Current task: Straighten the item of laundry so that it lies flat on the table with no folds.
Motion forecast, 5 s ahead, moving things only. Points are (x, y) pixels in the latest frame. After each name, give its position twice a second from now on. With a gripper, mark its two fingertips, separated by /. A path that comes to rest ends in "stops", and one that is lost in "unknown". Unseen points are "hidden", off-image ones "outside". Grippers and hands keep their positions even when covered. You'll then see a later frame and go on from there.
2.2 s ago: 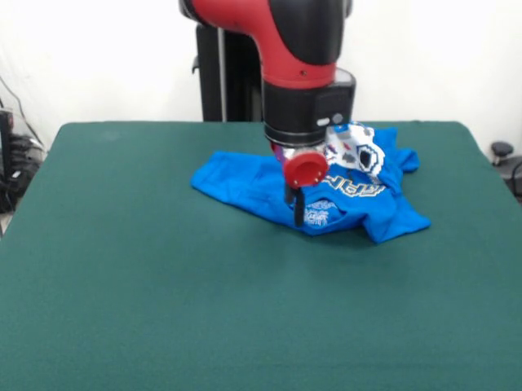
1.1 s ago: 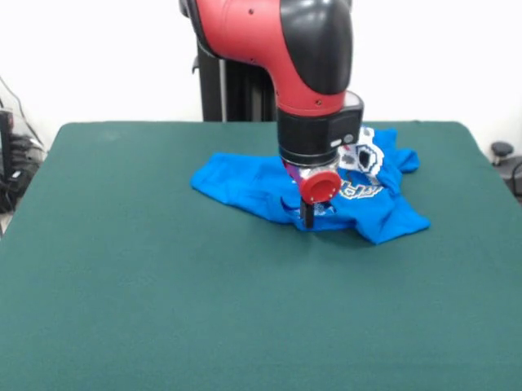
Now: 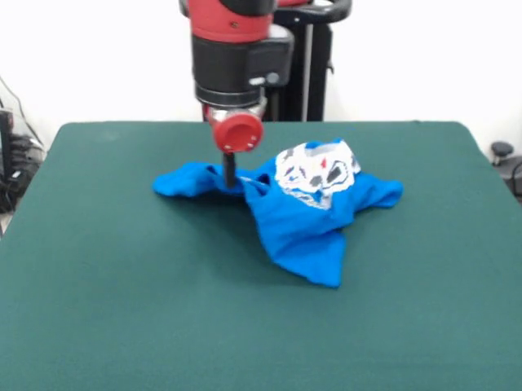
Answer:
blue printed T-shirt: (291, 200) (246, 211) (202, 195) (194, 172) (188, 181) (163, 203) (157, 216) (160, 219) (162, 217) (161, 215) (157, 219)
gripper: (228, 185)/(228, 185) (170, 172)/(170, 172) (138, 125)/(138, 125) (172, 91)/(172, 91) (172, 99)/(172, 99) (84, 135)/(84, 135) (68, 178)/(68, 178) (90, 204)/(89, 200) (117, 199)/(115, 181) (155, 185)/(149, 165) (180, 189)/(172, 169)

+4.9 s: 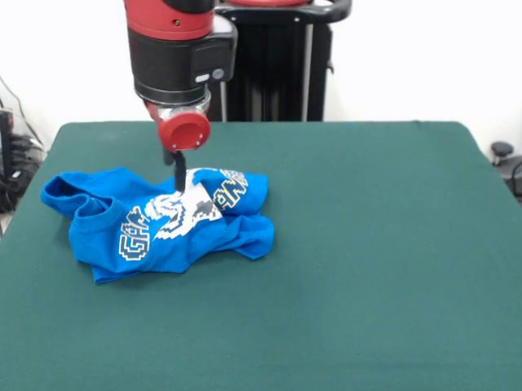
gripper: (177, 188)/(169, 169) (174, 207)/(167, 187) (180, 235)/(176, 216) (238, 249)/(231, 229) (248, 247)/(242, 227) (239, 233)/(232, 212) (232, 184)/(227, 164) (233, 179)/(230, 160) (224, 206)/(223, 187) (237, 210)/(235, 191) (256, 207)/(253, 188)

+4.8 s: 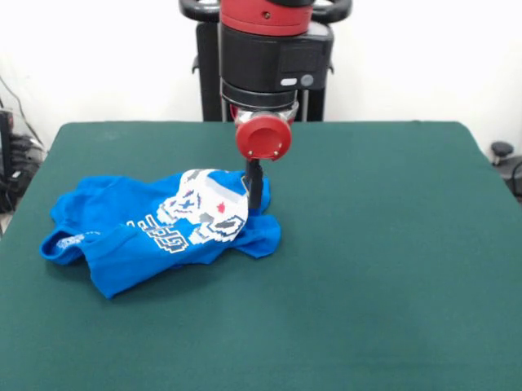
gripper: (253, 205)/(250, 186) (260, 221)/(258, 201) (253, 265)/(251, 246) (258, 269)/(256, 260) (266, 257)/(266, 257) (282, 259)/(278, 238) (289, 259)/(284, 238) (282, 257)/(277, 237) (280, 254)/(275, 234) (278, 250)/(273, 230) (278, 235)/(273, 215)

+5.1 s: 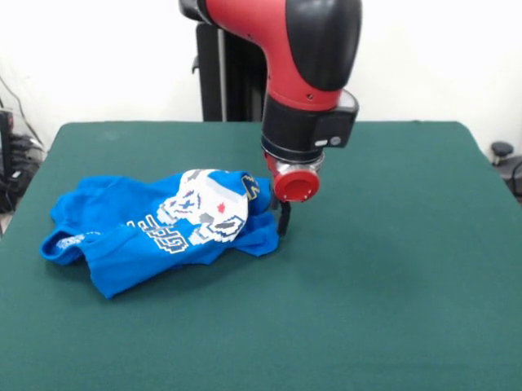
blue printed T-shirt: (157, 227) (157, 227) (156, 227) (156, 227) (155, 227) (152, 226) (160, 222) (175, 223) (201, 227) (255, 214) (296, 194)
gripper: (278, 231)/(274, 212) (277, 230)/(273, 210) (271, 236)/(267, 216) (265, 242)/(261, 222) (261, 236)/(261, 236) (252, 221)/(252, 221) (269, 186)/(269, 186) (282, 179)/(282, 179) (315, 185)/(315, 185) (349, 128)/(349, 128) (364, 67)/(364, 67)

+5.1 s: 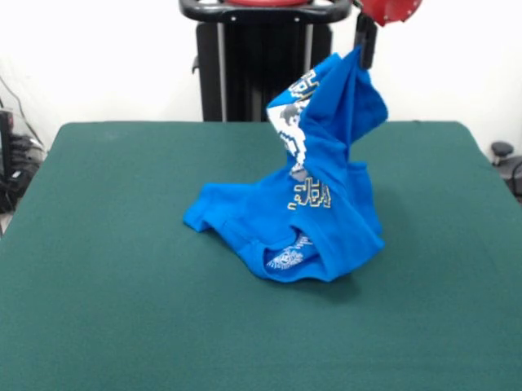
blue printed T-shirt: (303, 190) (305, 202) (314, 204) (331, 206) (357, 208) (371, 207) (374, 213) (365, 216) (362, 211) (370, 204) (380, 199)
gripper: (362, 66)/(362, 66) (356, 96)/(356, 96) (377, 99)/(377, 99) (393, 89)/(393, 89) (437, 91)/(437, 91) (456, 86)/(456, 86) (456, 117)/(456, 117) (381, 132)/(381, 132) (358, 114)/(358, 114) (415, 94)/(415, 94) (467, 82)/(467, 82)

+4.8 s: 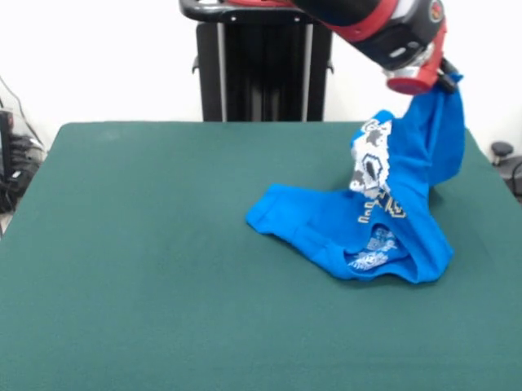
blue printed T-shirt: (378, 201) (383, 196) (383, 202) (382, 205) (381, 204) (377, 203) (368, 203) stops
gripper: (453, 86)/(453, 86) (469, 105)/(469, 105) (482, 159)/(487, 143) (497, 126)/(503, 99) (495, 82)/(491, 59) (416, 179)/(410, 159) (358, 203)/(356, 183) (331, 188)/(333, 169) (308, 146)/(315, 126) (283, 211)/(292, 191) (329, 237)/(333, 215)

